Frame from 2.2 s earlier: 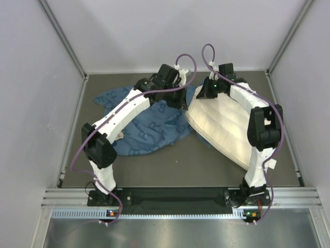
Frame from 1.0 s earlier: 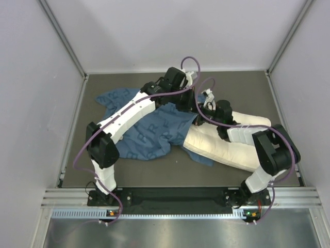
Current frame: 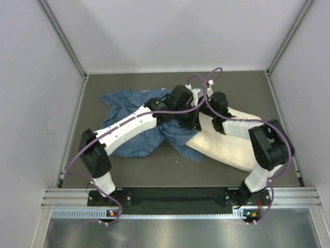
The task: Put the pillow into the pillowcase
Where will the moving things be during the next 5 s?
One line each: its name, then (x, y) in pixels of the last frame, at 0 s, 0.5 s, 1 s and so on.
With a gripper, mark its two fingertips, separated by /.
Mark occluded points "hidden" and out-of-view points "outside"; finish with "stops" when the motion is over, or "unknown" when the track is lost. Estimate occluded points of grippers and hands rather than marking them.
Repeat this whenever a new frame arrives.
cream pillow: (227, 137) (219, 135) (220, 135) (219, 135) (219, 135) (219, 135) (219, 135) (218, 135) stops
blue patterned pillowcase: (150, 123) (152, 126) (156, 133) (156, 135) (156, 135) (156, 135) (156, 135) (155, 135) (155, 135) (155, 135) (151, 136)
robot's left gripper: (201, 130)/(201, 130) (211, 117)/(211, 117) (204, 127)/(211, 129) (175, 108)/(188, 111) (177, 125)/(190, 129) (182, 129)/(194, 132) (186, 130)/(190, 131) (185, 121)/(189, 123) (182, 128)/(193, 131) (188, 133)/(188, 133) (187, 104)/(187, 104)
robot's right gripper: (177, 104)/(177, 104) (164, 109)/(164, 109) (167, 125)/(167, 125) (168, 132)/(168, 132) (169, 132)/(169, 132) (168, 131)/(168, 131) (168, 131)/(168, 131) (166, 131)/(166, 131) (166, 131)/(166, 131) (166, 131)/(166, 131) (162, 135)/(162, 135)

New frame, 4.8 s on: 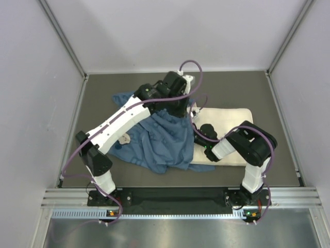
cream pillow: (218, 135) (210, 135) (207, 135) (207, 135) (207, 135) (211, 134) (212, 133) (219, 135) stops
blue patterned pillowcase: (153, 134) (148, 139) (146, 141) (146, 141) (147, 140) (149, 135) (152, 129) stops
robot's left gripper: (185, 116)/(185, 116) (200, 107)/(200, 107) (163, 112)/(181, 117) (173, 123)/(178, 124) (182, 113)/(182, 113) (198, 110)/(198, 110) (210, 105)/(210, 105) (204, 105)/(204, 105) (188, 106)/(188, 106) (183, 109)/(183, 109) (185, 112)/(185, 112)
robot's right gripper: (165, 133)/(165, 133) (155, 141)/(155, 141) (158, 139)/(158, 139) (159, 139)/(159, 139) (157, 140)/(157, 140) (154, 135)/(154, 135) (157, 117)/(157, 117) (164, 123)/(167, 124) (180, 123)/(184, 126) (197, 112)/(206, 116) (220, 107)/(233, 112)

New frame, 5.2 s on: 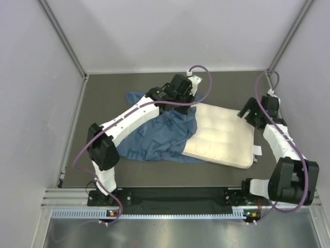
cream pillow: (220, 135) (215, 134) (186, 133) (186, 133) (186, 133) (186, 133) (185, 132) (178, 123) (186, 113) (189, 108) (190, 106)
blue patterned pillowcase: (153, 129) (153, 129) (151, 97) (151, 97) (151, 97) (151, 97) (155, 95) (179, 88) (182, 88) (182, 90) (183, 93)
robot's left gripper: (189, 110)/(189, 110) (199, 103)/(199, 103) (196, 107)/(196, 107) (182, 113)/(190, 119) (179, 122)/(194, 133) (184, 135)/(199, 146) (185, 136)/(192, 141) (170, 126)/(170, 126) (182, 110)/(182, 110) (181, 106)/(182, 106) (181, 102)/(181, 102)
robot's right gripper: (239, 114)/(252, 122) (232, 123)/(239, 128) (198, 141)/(207, 143) (213, 106)/(226, 111) (207, 93)/(218, 98) (194, 89)/(199, 90) (205, 104)/(205, 104) (214, 118)/(214, 118) (217, 122)/(230, 126) (220, 111)/(233, 117) (213, 114)/(213, 114)

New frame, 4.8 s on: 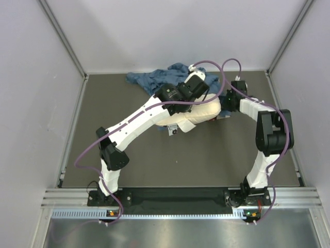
cream pillow: (189, 106) (192, 104) (194, 105) (194, 105) (193, 104) (192, 101) (192, 100) (194, 100) (197, 103) stops
blue patterned pillowcase: (182, 91) (186, 96) (186, 96) (186, 96) (184, 95) (179, 93) (174, 93) (172, 94) (172, 92) stops
robot's left gripper: (181, 102)/(181, 103) (183, 99)/(183, 99) (185, 100)/(185, 100) (186, 100)/(186, 100) (186, 100)/(186, 100) (183, 95)/(184, 95) (184, 96)/(184, 96) (185, 100)/(186, 100) (190, 99)/(190, 99) (192, 102)/(193, 102) (189, 97)/(190, 97)
robot's right gripper: (222, 108)/(222, 108) (217, 113)/(217, 113) (227, 121)/(238, 131) (210, 134)/(220, 146) (202, 124)/(207, 138) (197, 111)/(197, 125) (195, 117)/(195, 117) (194, 121)/(194, 121) (189, 120)/(189, 120) (203, 114)/(204, 114) (203, 129)/(212, 137)

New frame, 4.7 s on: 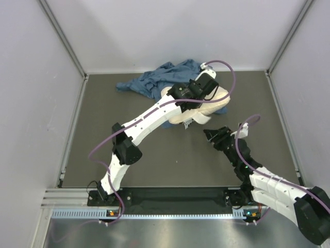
cream pillow: (196, 103) (196, 100) (194, 97) (191, 98) (193, 92) (198, 86) (201, 92) (203, 103) (213, 121) (212, 132) (212, 132)
blue patterned pillowcase: (171, 90) (171, 91) (164, 92) (157, 93) (155, 92) (158, 94) (163, 102) (163, 106) (162, 109) (162, 112) (162, 112)
robot's left gripper: (190, 98)/(190, 98) (188, 95)/(188, 95) (186, 93)/(186, 93) (184, 94)/(184, 94) (186, 87)/(186, 87) (195, 73)/(195, 74) (194, 86)/(194, 86) (198, 97)/(199, 97) (208, 119)/(211, 120) (182, 117)/(200, 124) (162, 110)/(177, 117)
robot's right gripper: (205, 130)/(211, 134) (198, 119)/(206, 129) (189, 101)/(195, 111) (191, 96)/(191, 96) (185, 94)/(185, 94) (192, 80)/(192, 80) (193, 116)/(193, 116) (203, 133)/(203, 133) (211, 146)/(211, 146) (213, 157)/(213, 157) (215, 157)/(215, 157)

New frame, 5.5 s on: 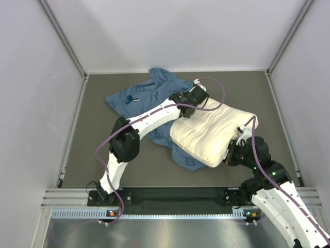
cream pillow: (212, 131) (214, 102) (203, 92) (188, 106) (190, 117) (176, 91) (159, 73) (160, 71) (180, 86) (165, 83) (178, 104)
blue patterned pillowcase: (162, 112) (170, 113) (172, 129) (166, 137) (176, 157) (174, 130) (170, 109) (168, 102) (181, 94) (167, 99) (180, 93)
robot's left gripper: (179, 110)/(181, 111) (180, 98)/(180, 98) (164, 71)/(164, 71) (163, 83)/(163, 83) (163, 97)/(163, 97) (148, 43)/(148, 43) (137, 30)/(137, 30) (134, 48)/(134, 48) (120, 35)/(120, 35) (147, 20)/(147, 20) (103, 29)/(103, 29)
robot's right gripper: (216, 155)/(216, 155) (222, 117)/(222, 117) (214, 121)/(214, 121) (222, 109)/(222, 109) (201, 151)/(201, 151) (226, 60)/(226, 60) (200, 77)/(200, 77) (237, 37)/(237, 37) (203, 44)/(203, 44) (260, 39)/(260, 39) (204, 47)/(204, 47)

